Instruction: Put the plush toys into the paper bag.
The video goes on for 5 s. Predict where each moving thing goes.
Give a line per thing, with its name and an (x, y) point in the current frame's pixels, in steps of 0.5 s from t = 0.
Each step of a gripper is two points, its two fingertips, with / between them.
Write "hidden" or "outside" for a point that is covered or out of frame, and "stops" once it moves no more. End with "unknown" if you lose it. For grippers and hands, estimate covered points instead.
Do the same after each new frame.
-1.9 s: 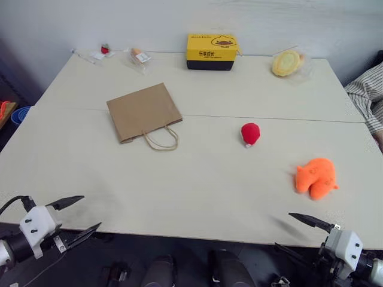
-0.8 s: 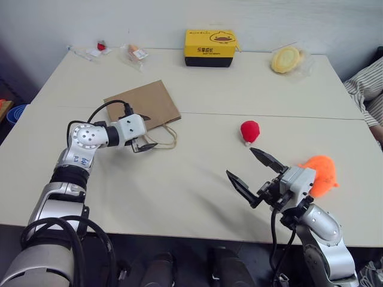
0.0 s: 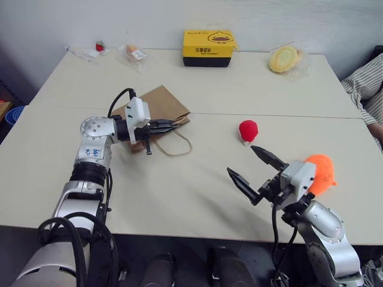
brown paper bag: (151, 118) (172, 135) (180, 148) (178, 153) (178, 154) (188, 153) (187, 157) (187, 156) (187, 156) (186, 154) (186, 151)
orange plush toy: (315, 173) (315, 173) (315, 173) (312, 172) (312, 172) (320, 176) (318, 176) (314, 175) (310, 174) (266, 170) (209, 164)
left gripper: (177, 122)/(179, 126) (192, 118)/(194, 121) (203, 114)/(205, 117) (196, 84)/(197, 87) (199, 92)/(200, 94) (203, 108)/(205, 111) (208, 115)/(209, 118) (207, 115)/(209, 118) (207, 115)/(208, 118) (209, 114)/(210, 117) (214, 113)/(215, 115)
right gripper: (251, 146)/(227, 167) (211, 151)/(201, 161) (184, 149)/(183, 151) (188, 164)/(187, 167) (189, 161)/(186, 166) (254, 158)/(238, 185) (351, 225)/(337, 254) (331, 202)/(323, 219) (310, 179)/(308, 184) (265, 169)/(264, 172) (209, 161)/(207, 164)

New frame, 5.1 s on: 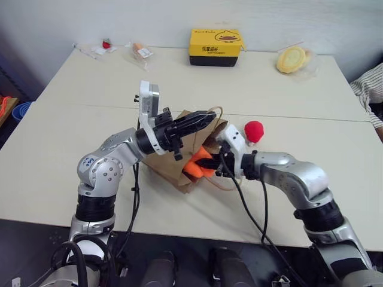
brown paper bag: (186, 151) (186, 151) (187, 152) (187, 152) (184, 151) (186, 149) (184, 149) (184, 148) (174, 148) (175, 150) (170, 152)
orange plush toy: (198, 163) (194, 164) (195, 165) (192, 165) (189, 162) (193, 160) (192, 159) (191, 158) (172, 158) (186, 160) (178, 165)
red plush toy: (254, 132) (253, 132) (254, 132) (254, 132) (250, 131) (253, 131) (243, 135) (221, 155) (188, 152) (193, 145) (186, 147)
left gripper: (215, 112)/(216, 115) (213, 114)/(214, 116) (209, 115)/(210, 118) (202, 113)/(203, 115) (197, 103)/(198, 105) (196, 96)/(197, 99) (195, 94)/(196, 96) (196, 93)/(197, 96) (203, 91)/(205, 94) (199, 98)/(200, 100) (193, 99)/(194, 101)
right gripper: (197, 160)/(196, 163) (208, 160)/(204, 169) (230, 159)/(223, 175) (277, 171)/(263, 188) (296, 167)/(279, 177) (254, 124)/(247, 132) (242, 132)/(239, 135) (221, 150)/(217, 157) (189, 147)/(185, 154) (189, 141)/(186, 147) (185, 134)/(174, 154)

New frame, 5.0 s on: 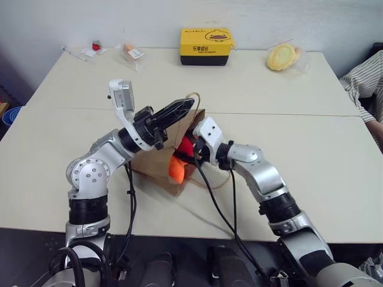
brown paper bag: (170, 152) (173, 152) (177, 150) (188, 149) (202, 146) (217, 139) (215, 137) (217, 137) (220, 137) (218, 137) (205, 132)
orange plush toy: (178, 165) (183, 163) (187, 161) (197, 161) (207, 157) (219, 150) (216, 147) (218, 147) (220, 148) (218, 148) (202, 139)
red plush toy: (186, 147) (188, 148) (188, 145) (196, 144) (207, 141) (222, 136) (220, 133) (222, 133) (224, 133) (223, 133) (214, 130)
left gripper: (193, 99)/(194, 101) (192, 99)/(193, 102) (186, 84)/(187, 86) (183, 79)/(184, 81) (181, 77)/(182, 80) (182, 83)/(183, 85) (182, 103)/(185, 106) (172, 102)/(180, 109) (162, 101)/(176, 113) (169, 139)/(184, 161) (181, 138)/(200, 160)
right gripper: (185, 134)/(174, 154) (214, 143)/(202, 164) (229, 175)/(226, 181) (236, 157)/(235, 159) (251, 123)/(250, 125) (251, 90)/(250, 93) (236, 97)/(234, 101) (249, 120)/(248, 131) (263, 144)/(261, 161) (233, 158)/(231, 162) (208, 153)/(207, 155)

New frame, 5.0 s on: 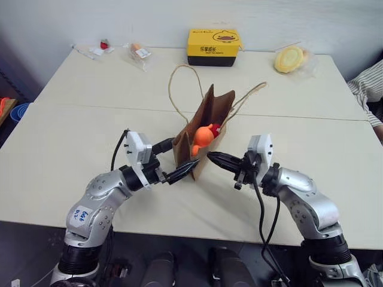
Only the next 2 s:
brown paper bag: (205, 132) (202, 132) (209, 140) (217, 160) (215, 172)
orange plush toy: (202, 139) (197, 138) (205, 144) (211, 164) (209, 174)
red plush toy: (214, 130) (211, 130) (218, 137) (229, 160) (228, 173)
left gripper: (181, 138)/(200, 160) (179, 136)/(202, 154) (188, 143)/(192, 147) (185, 154)/(187, 158) (183, 161)/(184, 167)
right gripper: (208, 153)/(207, 155) (195, 159)/(194, 161) (206, 160)/(205, 162) (259, 169)/(258, 171) (303, 193)/(302, 196)

